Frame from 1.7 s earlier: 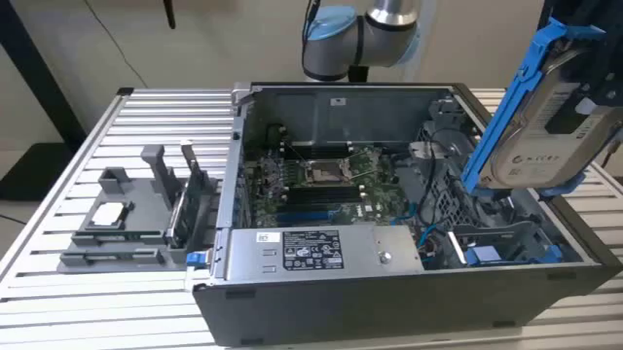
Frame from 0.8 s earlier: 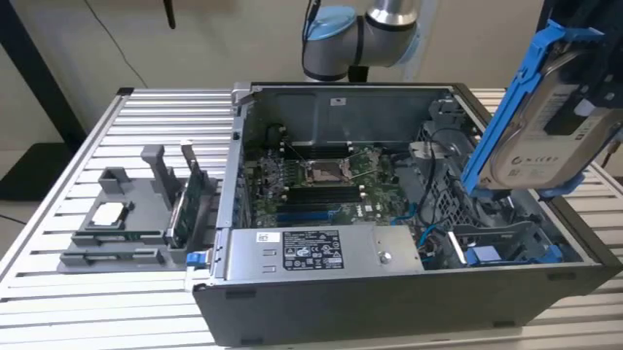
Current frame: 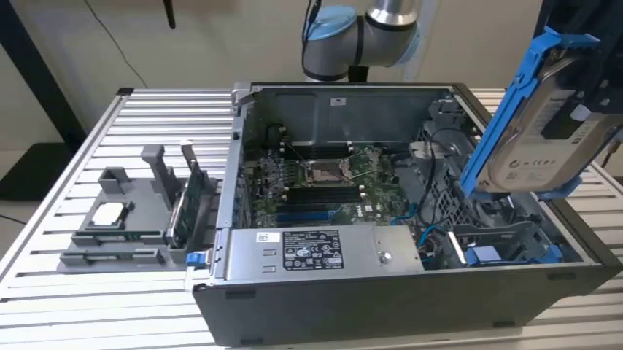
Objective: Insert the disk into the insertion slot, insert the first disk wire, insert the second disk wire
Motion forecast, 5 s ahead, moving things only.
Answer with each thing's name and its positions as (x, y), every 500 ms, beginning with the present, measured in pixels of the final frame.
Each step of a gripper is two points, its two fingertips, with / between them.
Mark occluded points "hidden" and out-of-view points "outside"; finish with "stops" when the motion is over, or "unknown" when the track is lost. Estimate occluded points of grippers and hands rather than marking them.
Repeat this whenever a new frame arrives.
hard disk in blue caddy: (550, 123) (548, 126) (547, 129) (545, 132) (544, 134) (543, 136) (542, 138) (541, 141) (540, 144) (538, 147) (538, 151)
gripper: (535, 120)/(552, 135) (534, 122)/(550, 138) (532, 125)/(548, 141) (530, 127)/(546, 143) (529, 129)/(545, 145) (528, 131)/(544, 147) (528, 131)/(543, 147) (527, 134)/(542, 150) (525, 137)/(540, 153) (523, 141)/(537, 157) (524, 145)/(538, 161)

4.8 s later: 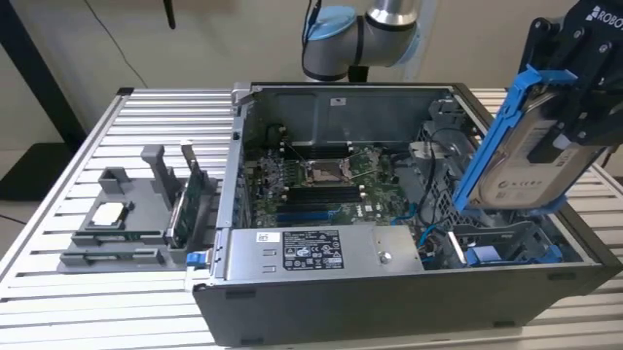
hard disk in blue caddy: (537, 149) (538, 154) (539, 158) (539, 162) (539, 166) (539, 170) (538, 173) (537, 177) (535, 181) (533, 185) (531, 190)
gripper: (523, 144)/(538, 160) (525, 148)/(540, 164) (526, 152)/(541, 169) (526, 156)/(540, 173) (527, 160)/(541, 176) (526, 163)/(540, 180) (524, 167)/(538, 184) (524, 171)/(537, 187) (523, 175)/(536, 191) (522, 178)/(536, 194) (521, 181)/(534, 197)

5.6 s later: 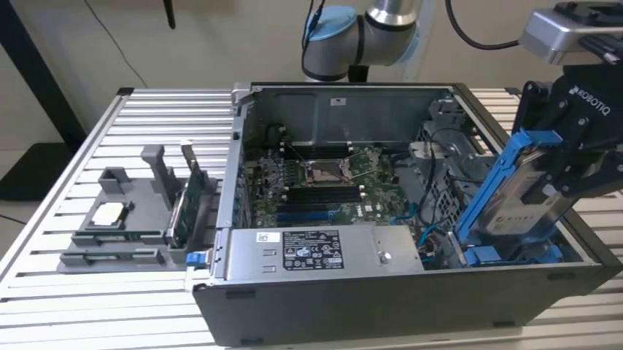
hard disk in blue caddy: (528, 192) (527, 195) (525, 198) (523, 202) (520, 206) (519, 209) (514, 217) (503, 233) (493, 250) (487, 260) (487, 260)
gripper: (518, 184)/(531, 201) (516, 187)/(529, 203) (514, 190)/(526, 207) (511, 194)/(523, 210) (509, 198)/(520, 214) (506, 201)/(518, 217) (506, 202)/(518, 218) (506, 202)/(518, 218) (505, 199)/(519, 220) (504, 196)/(522, 222) (506, 193)/(524, 219)

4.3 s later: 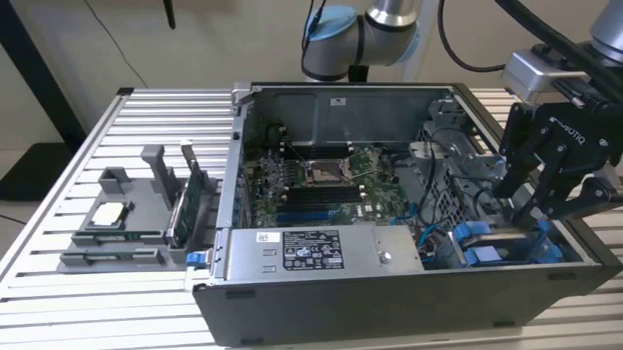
gripper: (504, 197)/(521, 222) (505, 194)/(524, 220) (507, 189)/(526, 215) (509, 184)/(528, 210) (504, 181)/(523, 207) (501, 180)/(520, 205) (501, 178)/(521, 203) (499, 178)/(518, 202) (494, 178)/(514, 202) stops

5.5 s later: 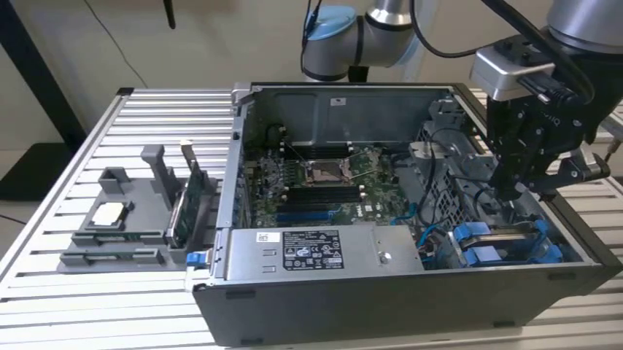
gripper: (497, 183)/(511, 199) (499, 186)/(509, 197) (501, 188)/(506, 194) (501, 189)/(506, 194) (501, 189)/(506, 195) (501, 190)/(507, 196) (503, 190)/(508, 196) (504, 191)/(509, 197) (506, 192)/(511, 198) (508, 193)/(513, 199) (510, 195)/(516, 201)

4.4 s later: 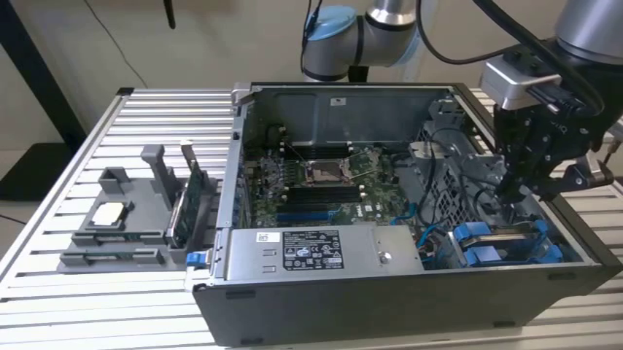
gripper: (507, 193)/(512, 199) (510, 195)/(515, 201) (511, 197)/(516, 203) (511, 197)/(517, 203) (511, 197)/(517, 203) (511, 198)/(516, 204) (511, 200)/(516, 206) (512, 202)/(517, 208) (512, 205)/(517, 211) (514, 208)/(519, 214) (521, 209)/(526, 215)

